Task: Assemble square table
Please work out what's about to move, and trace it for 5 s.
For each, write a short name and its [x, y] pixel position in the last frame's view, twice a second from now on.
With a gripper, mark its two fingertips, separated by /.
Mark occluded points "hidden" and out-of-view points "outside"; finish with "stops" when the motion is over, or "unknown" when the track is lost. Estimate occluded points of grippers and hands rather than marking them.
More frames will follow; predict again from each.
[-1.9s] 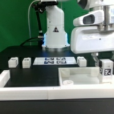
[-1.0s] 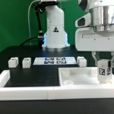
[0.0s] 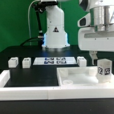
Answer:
gripper: [98, 65]/outside [93, 66]/outside [94, 67]/outside [95, 67]/outside [100, 67]/[109, 66] [100, 67]/[110, 66] [100, 67]/[110, 67] [100, 67]/[108, 68] [101, 66]/[107, 68] [96, 66]/[111, 68] [97, 66]/outside

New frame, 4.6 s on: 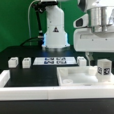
gripper: [95, 66]/[113, 68] [97, 66]/outside [97, 67]/outside [96, 68]/outside [101, 67]/[110, 67] [100, 67]/[110, 67] [99, 66]/[108, 67] [99, 66]/[107, 67] [101, 66]/[106, 68] [99, 66]/[109, 69] [95, 66]/outside

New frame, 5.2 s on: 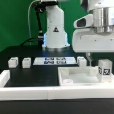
white table leg with tags: [105, 71] [105, 71] [105, 71] [104, 71] [104, 71] [97, 72] [96, 72] [94, 72] [93, 72] stops
white square tabletop: [86, 78] [86, 78] [86, 78] [86, 78] [86, 78] [80, 77] [78, 77] [77, 77] [76, 77] stops
gripper: [95, 66]/outside [95, 67]/outside [94, 68]/outside [100, 68]/[109, 67] [100, 67]/[109, 67] [94, 68]/[103, 68] [88, 67]/[101, 69] [89, 62]/[108, 64] [88, 59]/[107, 60] [88, 53]/[109, 53] [86, 54]/[107, 54]

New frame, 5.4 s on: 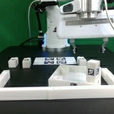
gripper: [79, 53]/[100, 53] [79, 54]/[99, 54] [79, 54]/[97, 54] [77, 55]/[94, 54] [76, 54]/[91, 54] [75, 54]/[90, 54] [76, 55]/[91, 54] [74, 56]/[88, 55] [74, 56]/[88, 56] [73, 56]/[87, 57] [71, 57]/[86, 58]

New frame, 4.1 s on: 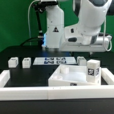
white table leg with tags: [82, 62] [82, 62] [82, 62] [82, 62] [82, 62] [82, 62] [82, 62] [82, 62] [80, 61] [77, 61] [73, 57]
gripper: [74, 56]/[88, 56] [73, 57]/[87, 57] [72, 57]/[86, 58] [72, 58]/[86, 58] [71, 59]/[85, 58] [72, 59]/[86, 58] [72, 57]/[87, 57] [72, 60]/[87, 59] [73, 61]/[84, 61] [75, 61]/[81, 61] [70, 59]/[76, 59]

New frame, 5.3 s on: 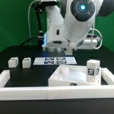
white table leg with tags: [69, 51] [67, 54] [66, 49] [66, 46] [63, 47] [59, 48] [56, 50] [55, 51] [54, 55] [55, 57] [57, 60]
gripper: [66, 50]/[72, 50] [65, 53]/[71, 53] [62, 47]/[69, 46] [62, 40]/[70, 40] [58, 41]/[66, 41] [57, 38]/[65, 38] [51, 43]/[60, 43] [51, 42]/[60, 43] [49, 46]/[58, 46] [50, 48]/[59, 48] [50, 51]/[59, 51]

